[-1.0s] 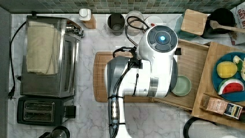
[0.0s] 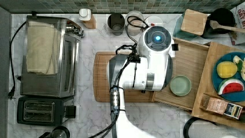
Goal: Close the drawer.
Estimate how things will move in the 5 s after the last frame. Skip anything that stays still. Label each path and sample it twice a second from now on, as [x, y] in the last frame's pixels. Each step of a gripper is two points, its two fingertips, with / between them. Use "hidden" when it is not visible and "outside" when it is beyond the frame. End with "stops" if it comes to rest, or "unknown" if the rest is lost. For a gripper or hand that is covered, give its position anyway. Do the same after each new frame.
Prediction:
wooden drawer with black handle: [181, 73] [181, 73] [181, 73] [181, 73] [181, 73] [183, 74] [189, 76] [199, 78] [215, 82] [220, 83] [221, 83]
small green bowl: [180, 85] [180, 85] [180, 85] [180, 85] [181, 86] [182, 86] [189, 88] [195, 90] hidden hidden hidden
gripper: [145, 59]/[142, 56] [138, 60]/[135, 58] [138, 63]/[135, 62] [141, 63]/[138, 62] [145, 62]/[142, 61] [151, 62]/[148, 61] [157, 63]/[154, 63] [169, 67]/[165, 66] [185, 71]/[182, 70] [189, 72]/[186, 71] [189, 71]/[186, 71]

